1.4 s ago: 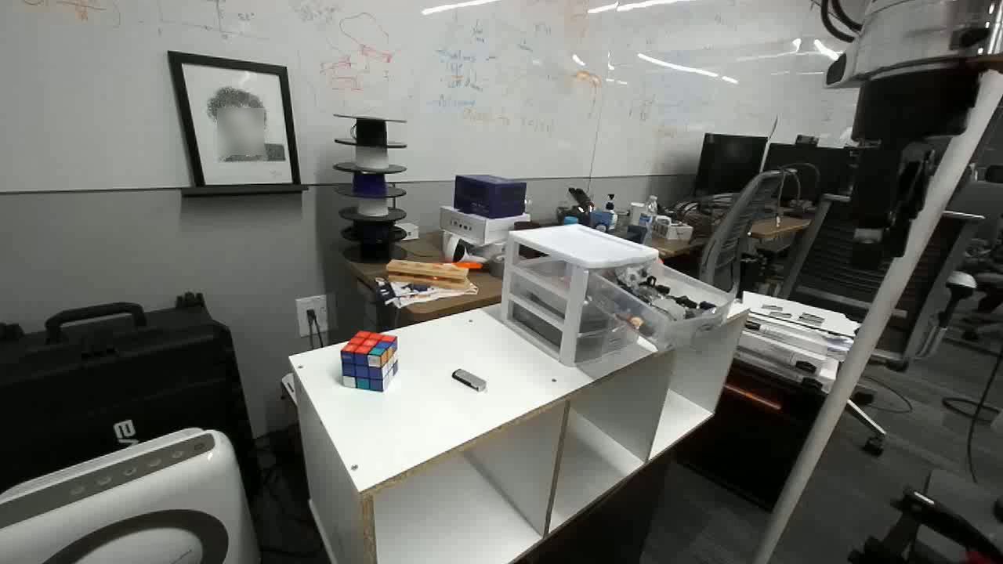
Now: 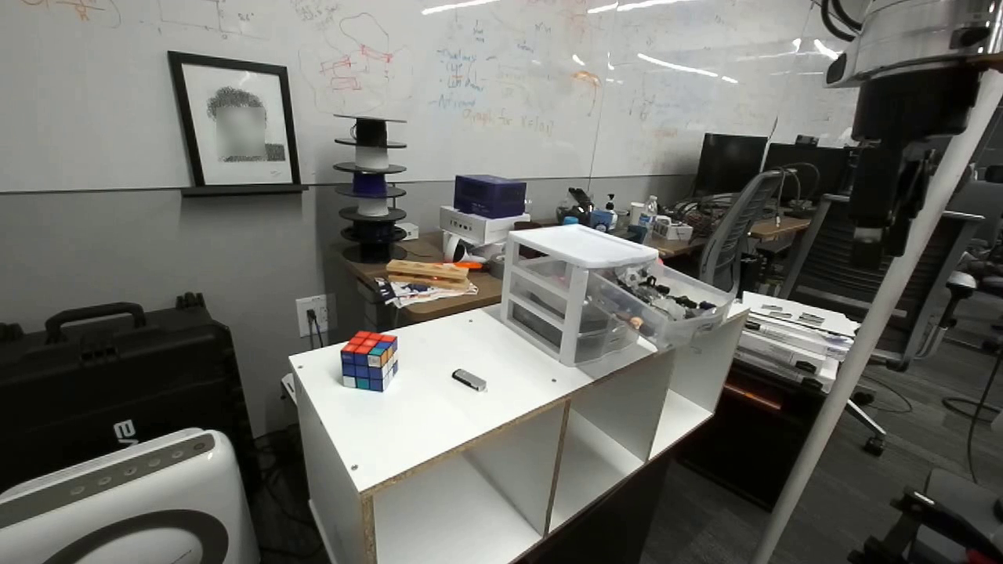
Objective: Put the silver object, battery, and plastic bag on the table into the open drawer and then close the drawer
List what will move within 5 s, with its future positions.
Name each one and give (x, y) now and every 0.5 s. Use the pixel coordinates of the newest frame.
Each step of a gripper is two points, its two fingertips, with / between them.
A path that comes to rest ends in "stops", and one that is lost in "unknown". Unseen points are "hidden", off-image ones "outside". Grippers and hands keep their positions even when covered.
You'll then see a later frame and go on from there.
gripper: (887, 255)/(866, 268) (887, 255)/(866, 268) (854, 279)/(842, 307) (723, 303)/(713, 341) (614, 328)/(597, 364) (531, 375)/(518, 418) (480, 364)/(470, 412) (498, 353)/(483, 393) (486, 370)/(462, 402) (470, 383)/(455, 399) (467, 389)/(461, 397)

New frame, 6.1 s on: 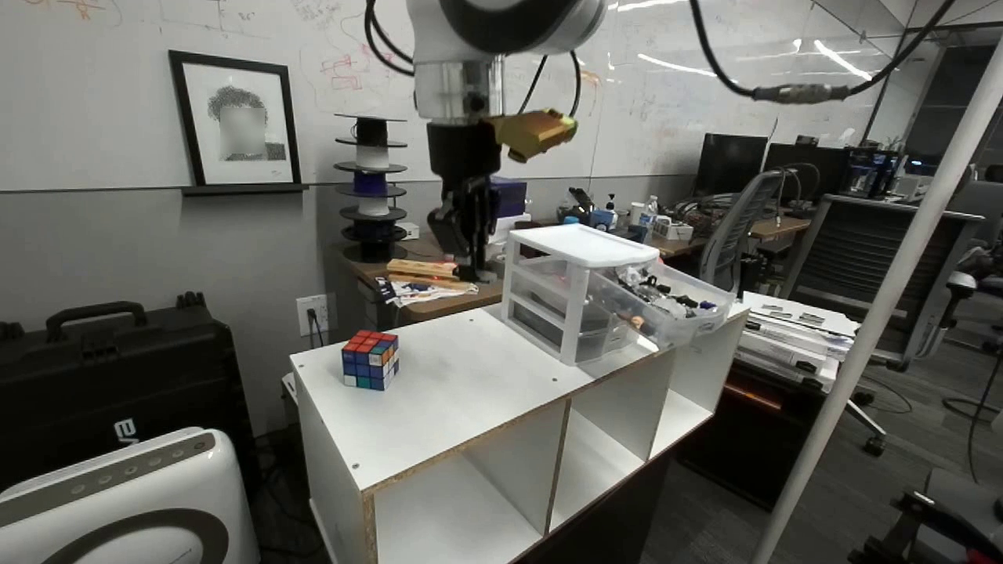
small silver rectangular object: (476, 274) (581, 223) (682, 219) (685, 261) (663, 282) (657, 292) stops
gripper: (476, 276)/(469, 283) (562, 178)/(555, 182) (680, 220)/(674, 224) (688, 271)/(682, 277) (672, 276)/(659, 289) (670, 234)/(643, 254) (678, 229)/(651, 250) (683, 214)/(653, 230) (702, 175)/(670, 179) (688, 225)/(656, 225) (686, 261)/(654, 261)

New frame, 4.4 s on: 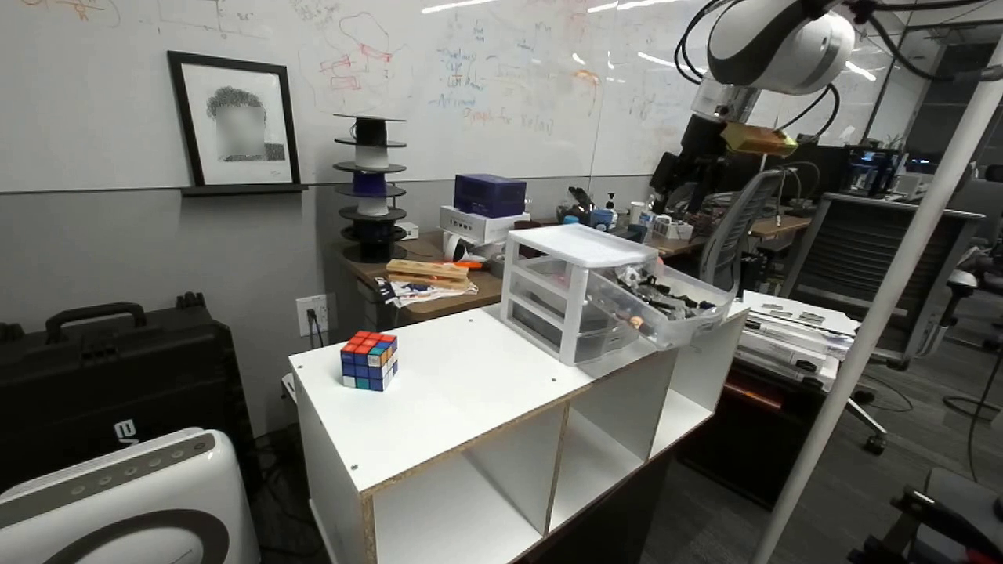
small battery: hidden hidden hidden hidden hidden hidden hidden (642, 235) (647, 214) (663, 219) (691, 271)
gripper: (690, 214)/(658, 215) (687, 255)/(655, 255) (671, 280)/(638, 280) (654, 298)/(621, 297) (640, 303)/(619, 302) (634, 308)/(628, 308) (649, 303)/(642, 304) (644, 238)/(637, 240) (645, 182)/(638, 184) (670, 225)/(665, 227) (701, 278)/(697, 281)

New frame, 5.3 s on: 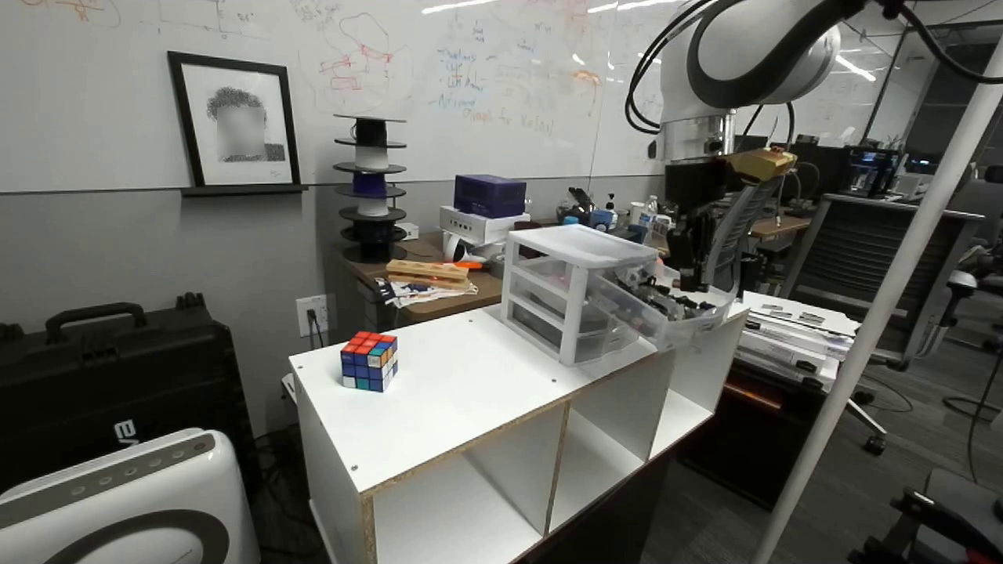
small battery: (691, 287) (655, 291) hidden hidden hidden hidden hidden hidden hidden hidden hidden
clear plastic bag with green contents: (641, 277) (641, 277) (641, 277) (641, 277) (641, 277) (641, 277) (642, 278) (647, 278) (650, 277) (648, 271) (652, 233)
gripper: (693, 288)/(689, 291) (659, 268)/(646, 281) (663, 225)/(638, 237) (717, 187)/(682, 190) (738, 232)/(697, 229) (713, 274)/(673, 268) (708, 292)/(668, 286) (706, 302)/(678, 299) (683, 302)/(677, 301) (659, 290)/(653, 289) (660, 231)/(654, 232)

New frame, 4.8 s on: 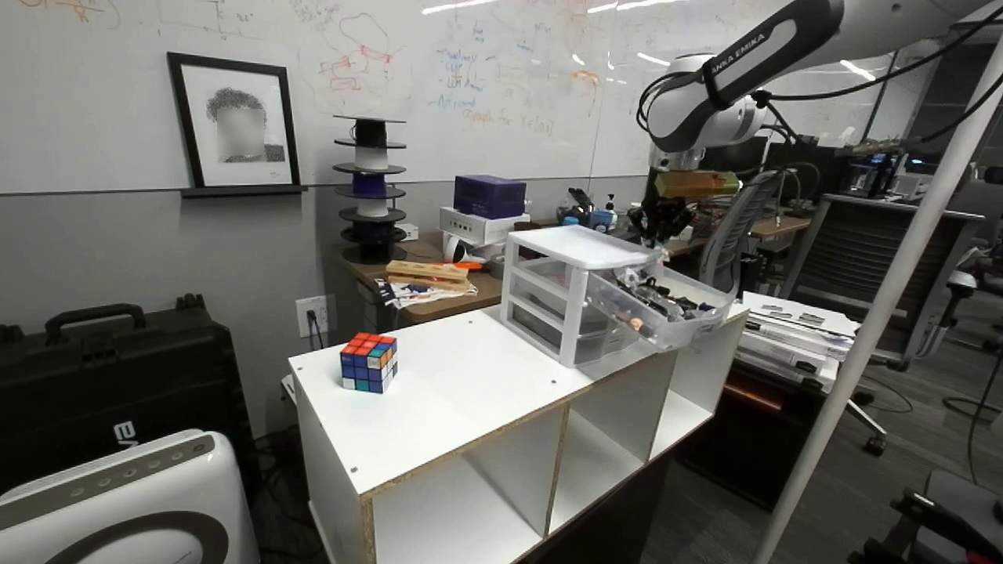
clear plastic bag with green contents: (650, 251) (653, 208) (667, 196) (696, 232) (700, 267) (681, 289) (665, 294) (659, 293) stops
gripper: (657, 255)/(651, 255) (657, 200)/(651, 201) (661, 195)/(656, 197) (692, 242)/(689, 245) (691, 271)/(687, 274) (675, 299)/(672, 301) (654, 302)/(650, 304) (652, 291)/(635, 301) (657, 247)/(633, 260) (686, 220)/(665, 232) (737, 248)/(719, 268)

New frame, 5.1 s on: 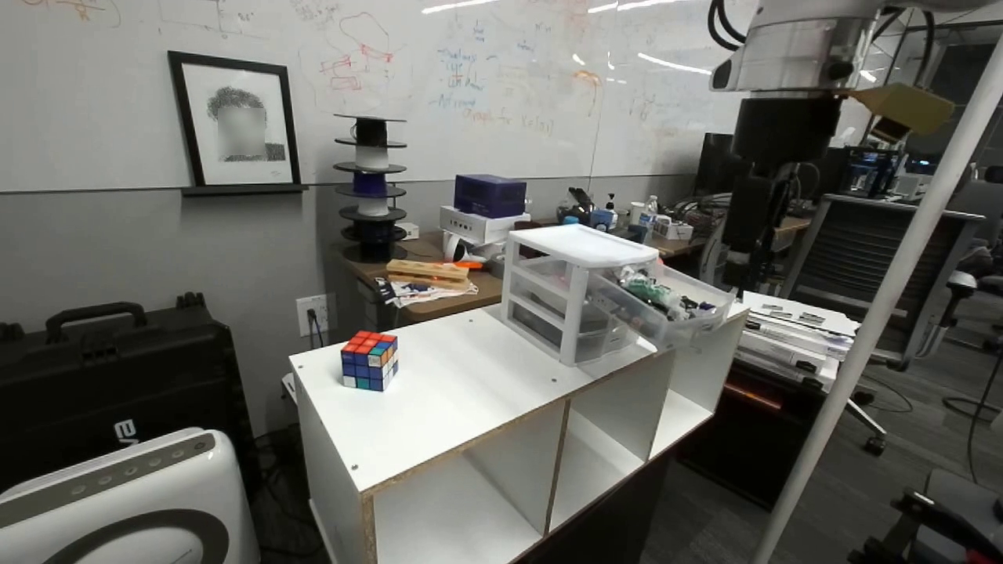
clear plastic bag with green contents: (657, 291) (657, 291) (657, 291) (655, 291) (646, 287) (633, 282) (624, 278) (619, 276) (614, 274) (598, 274) (588, 272)
clear plastic drawer: (658, 302) (658, 302) (658, 302) (656, 302) (643, 296) (627, 289) (616, 284) (610, 281) (604, 278) (589, 275) (579, 272)
gripper: (753, 260)/(734, 284) (812, 314)/(783, 345) (810, 326)/(782, 352) (764, 338)/(747, 354) (716, 345)/(714, 347) (695, 333)/(693, 335) (687, 320)/(685, 321) (683, 308)/(681, 309) (680, 302)/(678, 302) (655, 309)/(653, 309) (639, 305)/(638, 305)

